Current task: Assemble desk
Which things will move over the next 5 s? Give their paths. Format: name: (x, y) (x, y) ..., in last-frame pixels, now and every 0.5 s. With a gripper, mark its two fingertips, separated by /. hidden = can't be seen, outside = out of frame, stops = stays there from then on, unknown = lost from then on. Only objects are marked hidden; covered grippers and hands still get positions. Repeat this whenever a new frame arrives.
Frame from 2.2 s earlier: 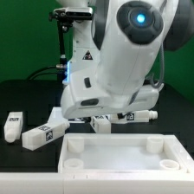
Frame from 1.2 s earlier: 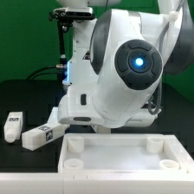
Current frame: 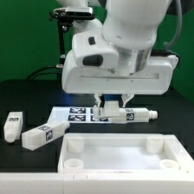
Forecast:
white tagged desk leg: (109, 109) (127, 104) (146, 100) (162, 98) (175, 116) (177, 127) (177, 129) (178, 131) (177, 131) (177, 131) (175, 130)
gripper: (103, 106)/(117, 106) (126, 89)/(142, 89) (143, 78)/(161, 77) (153, 69)/(172, 68) (166, 89)/(184, 89) (169, 99)/(186, 99) (170, 105)/(187, 105) (167, 105)/(190, 105) (159, 107)/outside (160, 113)/outside (159, 110)/(192, 108)

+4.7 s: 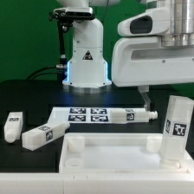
white tagged desk leg: (177, 131) (173, 130) (172, 130) (171, 130) (170, 131) (171, 131) (171, 131) (172, 131) (173, 132) stops
gripper: (155, 111)/outside (163, 110)/(188, 109) (166, 109)/(183, 111) (165, 109)/(176, 113) (158, 108)/(191, 112) (151, 111)/(192, 108) (158, 110)/(192, 108) (166, 109)/(183, 110) (165, 110)/(173, 113) (162, 108)/(192, 112) (157, 110)/outside

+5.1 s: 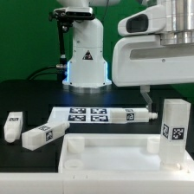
gripper: (157, 112)/outside (164, 112)/(189, 111) (167, 111)/(182, 114) (169, 111)/(178, 115) (157, 110)/outside (158, 110)/outside (169, 110)/(187, 110) (172, 109)/(181, 113) (170, 108)/(192, 115) (163, 110)/outside (158, 114)/outside

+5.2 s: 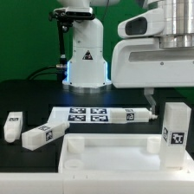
gripper: (163, 114)/(192, 114) (169, 113)/(184, 116) (172, 113)/(179, 117) (162, 112)/outside (158, 113)/outside (162, 114)/(189, 114) (168, 112)/(185, 115) (169, 112)/(177, 116) (170, 111)/(179, 118) (160, 112)/outside (155, 116)/outside

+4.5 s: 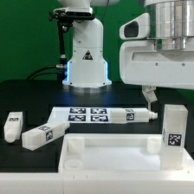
white tagged desk leg: (174, 138) (174, 138) (172, 138) (172, 138) (173, 138) (164, 137) (162, 137) stops
white square tabletop: (122, 156) (122, 156) (122, 156) (122, 156) (122, 156) (116, 154) (114, 154) stops
gripper: (160, 112)/outside (155, 116)/outside (166, 116)/(185, 117) (167, 114)/(180, 118) (174, 114)/(179, 119) (173, 114)/(171, 119) (184, 95)/(184, 102) (186, 93)/(187, 100) (169, 95)/(177, 101) (166, 96)/(182, 102) (143, 95)/(156, 102)

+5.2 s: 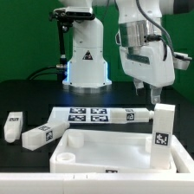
white tagged desk leg: (133, 115) (133, 115) (133, 115) (133, 115) (133, 115) (133, 116) (134, 117) (137, 119) stops
gripper: (143, 96)/(155, 102) (122, 97)/(133, 102) (115, 100)/(125, 106) (120, 100)/(130, 105) (120, 110)/(129, 118) (119, 117)/(128, 127) (120, 120)/(125, 124) (124, 122)/(128, 126) (124, 123)/(128, 127) (124, 123)/(128, 127) (127, 123)/(135, 126)

